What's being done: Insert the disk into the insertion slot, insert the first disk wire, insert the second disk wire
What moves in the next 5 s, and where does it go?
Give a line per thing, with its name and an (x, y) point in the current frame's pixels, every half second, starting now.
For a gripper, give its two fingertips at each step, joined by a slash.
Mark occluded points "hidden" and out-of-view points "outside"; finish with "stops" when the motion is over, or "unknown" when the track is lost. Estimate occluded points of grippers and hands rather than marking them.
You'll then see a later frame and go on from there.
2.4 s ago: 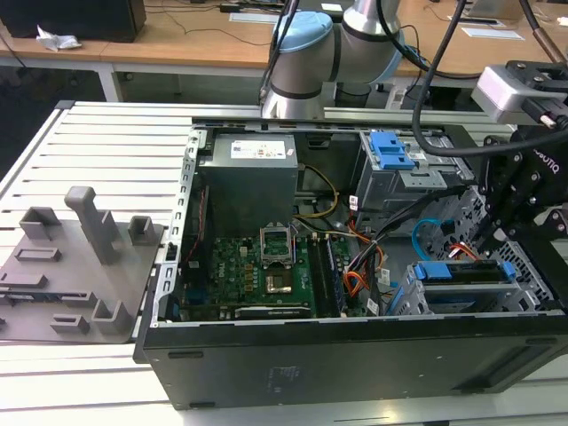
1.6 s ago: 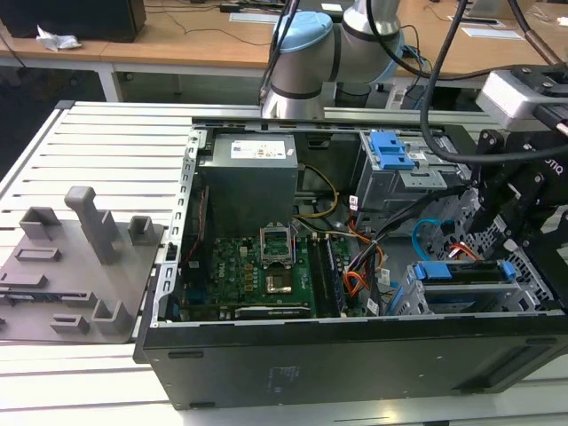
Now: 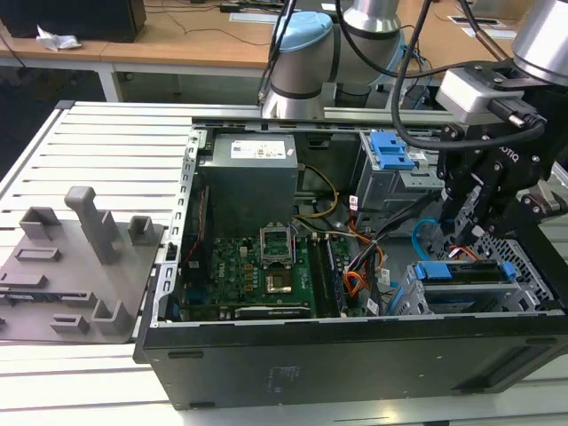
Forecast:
blue SATA data cable: (428, 234) (427, 235) (427, 236) (427, 236) (428, 238) (429, 240) (430, 242) (432, 244) (438, 244) (441, 244) (443, 244)
gripper: (447, 218)/(465, 238) (446, 221)/(465, 241) (452, 229)/(458, 234) (453, 230)/(457, 234) (458, 238)/(461, 243) (458, 245)/(461, 249) (456, 246)/(458, 250) (457, 247)/(460, 252) (466, 249)/(468, 254) (468, 251)/(471, 256) (471, 253)/(474, 257)

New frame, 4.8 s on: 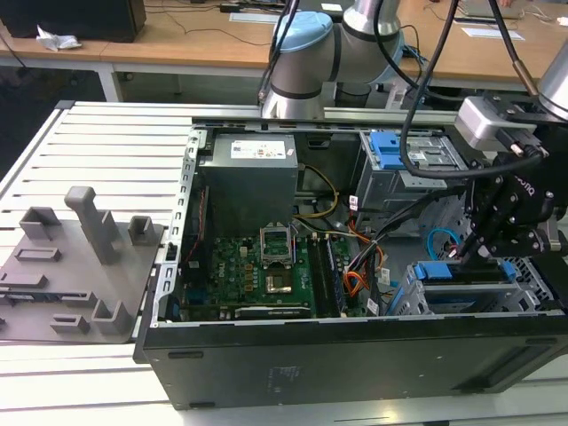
gripper: (471, 252)/(473, 256) (471, 254)/(473, 259) (470, 256)/(472, 260) (469, 256)/(472, 260) (468, 255)/(472, 262) (471, 249)/(477, 259) (484, 232)/(490, 242) (488, 225)/(494, 235) (491, 228)/(492, 229) stops

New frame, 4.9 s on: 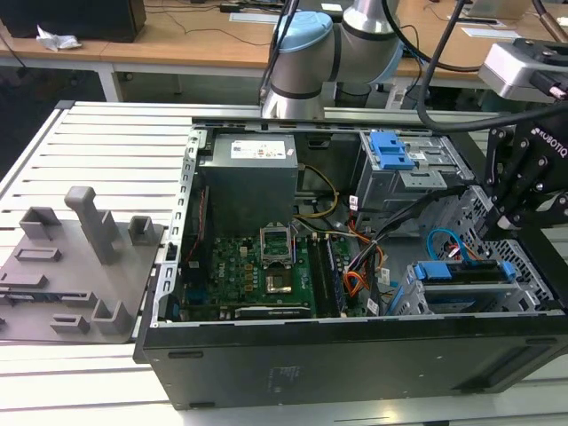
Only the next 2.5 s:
gripper: (490, 230)/(490, 231) (487, 232)/(488, 232) (486, 233)/(486, 234) (481, 238)/(481, 238) (475, 241)/(476, 242) (474, 242)/(474, 243)

